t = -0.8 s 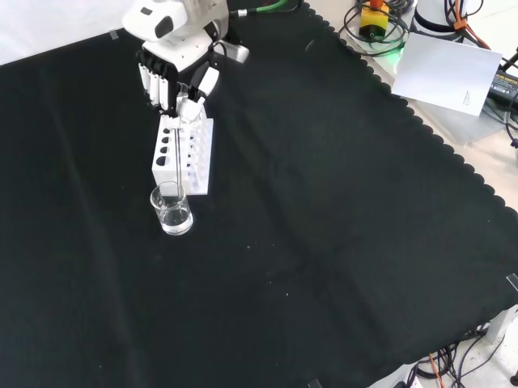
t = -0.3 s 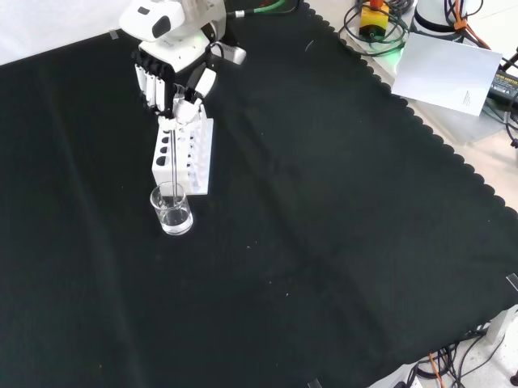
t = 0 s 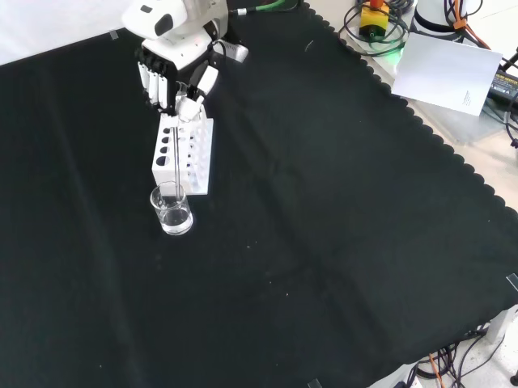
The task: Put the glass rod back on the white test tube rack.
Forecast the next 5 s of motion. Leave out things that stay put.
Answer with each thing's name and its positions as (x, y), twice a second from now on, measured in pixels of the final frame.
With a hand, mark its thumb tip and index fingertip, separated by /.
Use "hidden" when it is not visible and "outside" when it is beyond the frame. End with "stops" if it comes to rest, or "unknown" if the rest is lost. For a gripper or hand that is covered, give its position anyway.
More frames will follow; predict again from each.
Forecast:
glass rod: (176, 152) (164, 133) (157, 112) (157, 94) (157, 77) (164, 61) (173, 48) (176, 47) (188, 55) (187, 61) (186, 67)
white five-fingered robot hand: (183, 116)/(172, 122) (172, 97)/(159, 102) (165, 77)/(152, 81) (166, 57)/(153, 60) (166, 38)/(153, 40) (173, 27)/(160, 27) (181, 20)/(168, 18) (184, 19)/(171, 17) (197, 26)/(185, 25) (195, 31)/(183, 30) (193, 38)/(181, 36)

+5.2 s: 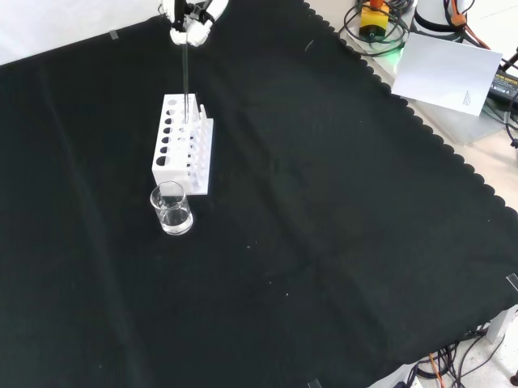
glass rod: (185, 70) (181, 78) (181, 79) (181, 83) (181, 88) (181, 93) (180, 99) (177, 109) (171, 111) (169, 104) (170, 102)
white five-fingered robot hand: (193, 40)/(180, 40) (188, 47)/(176, 45) (186, 48)/(174, 46) (186, 52)/(174, 51) (186, 58)/(175, 57) (185, 64)/(174, 63) (183, 70)/(172, 70) (178, 81)/(166, 81) (168, 84)/(157, 83) (167, 74)/(155, 74) (171, 71)/(146, 68)

